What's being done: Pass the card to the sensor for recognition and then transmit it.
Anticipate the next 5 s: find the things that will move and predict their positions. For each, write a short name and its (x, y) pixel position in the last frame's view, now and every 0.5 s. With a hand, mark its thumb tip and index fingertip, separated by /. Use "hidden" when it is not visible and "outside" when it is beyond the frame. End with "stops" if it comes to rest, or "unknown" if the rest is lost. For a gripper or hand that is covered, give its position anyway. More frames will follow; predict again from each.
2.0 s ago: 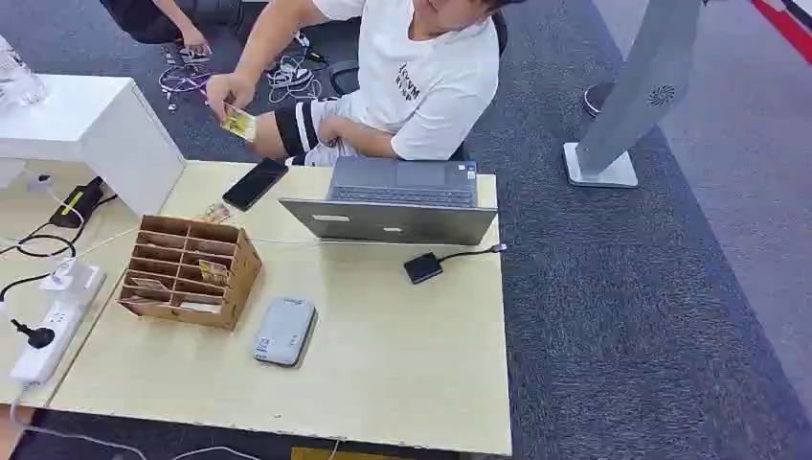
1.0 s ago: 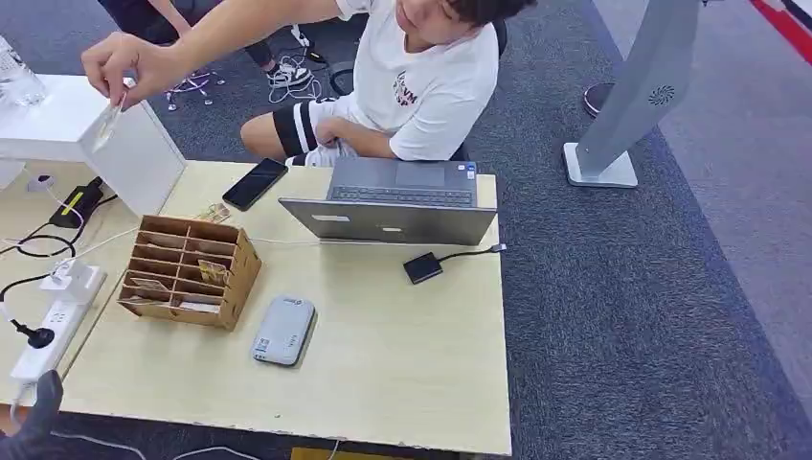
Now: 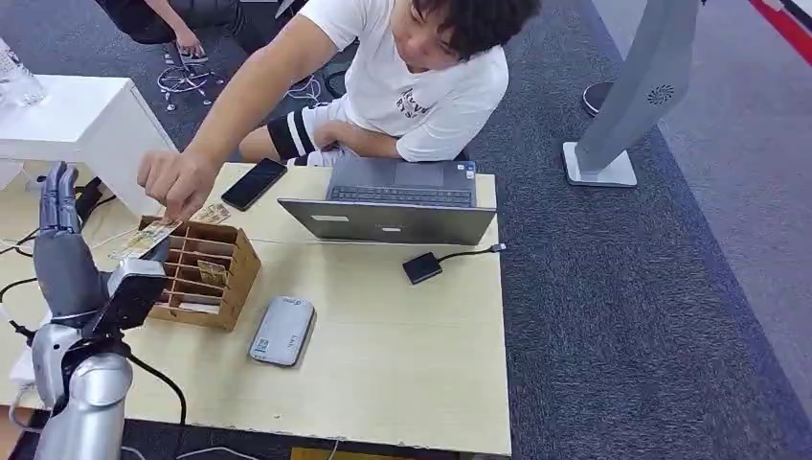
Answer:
yellow card: (143, 241) (151, 173) hidden hidden (233, 250) (252, 272) (259, 291) (264, 308) (267, 313) (275, 313) (280, 303)
robot hand: (165, 241)/(72, 168) (162, 182)/(154, 147) (156, 170)/(160, 159) (184, 204)/(188, 193) (240, 255)/(244, 242) (256, 276)/(261, 263) (263, 296)/(268, 284) (267, 313)/(274, 301) (268, 317)/(275, 304) (278, 317)/(285, 304) (283, 308)/(291, 294)
human hand on the left: (179, 220)/(167, 221) (189, 174)/(178, 170) (231, 139)/(223, 131) (317, 140)/(310, 137) (332, 144)/(323, 147) (320, 151)/(312, 151) stops

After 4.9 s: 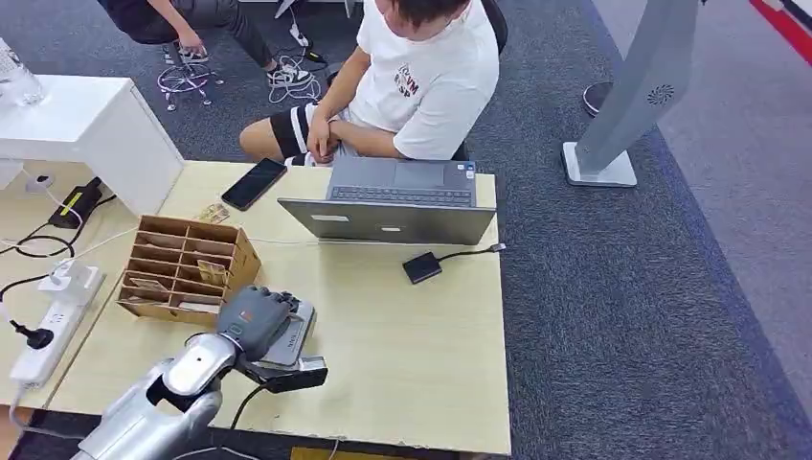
yellow card: (285, 316) (259, 248) (259, 217) (266, 195) (287, 189) (287, 213) stops
robot hand: (289, 321)/(297, 306) (259, 256)/(265, 243) (246, 222)/(249, 191) (238, 197)/(238, 143) (237, 191)/(239, 119) (245, 304)/(255, 240) (216, 332)/(230, 259) (195, 332)/(204, 257) (174, 333)/(179, 255) (173, 324)/(180, 278) (173, 315)/(180, 300)
human hand on the left: (321, 154)/(313, 152) (310, 139)/(301, 139) (295, 147)/(285, 148) (279, 161)/(269, 162) (279, 182)/(269, 184) (357, 140)/(349, 147) (369, 136)/(359, 141) stops
human hand on the right: (315, 142)/(321, 160) (309, 130)/(315, 144) (311, 128)/(317, 142) (315, 130)/(321, 143) stops

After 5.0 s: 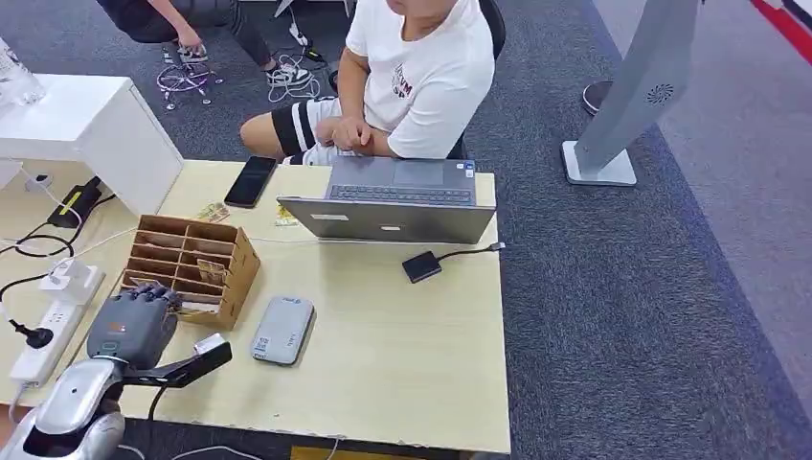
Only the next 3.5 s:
tan printed card: (148, 287) (150, 290) (171, 288) (170, 238) (166, 168) (164, 113) (162, 140) (160, 213)
robot hand: (173, 315)/(180, 300) (173, 313)/(178, 299) (178, 299)/(181, 283) (165, 245)/(170, 232) (154, 176)/(157, 162) (154, 127)/(152, 111) (154, 149)/(154, 122) (117, 219)/(57, 146)
human hand on the left: (365, 141)/(357, 146) (364, 141)/(355, 146) (364, 141)/(355, 146) (277, 143)/(258, 170) (201, 130)/(182, 159) (157, 104)/(162, 121) (152, 136)/(161, 147) (157, 197)/(142, 206)

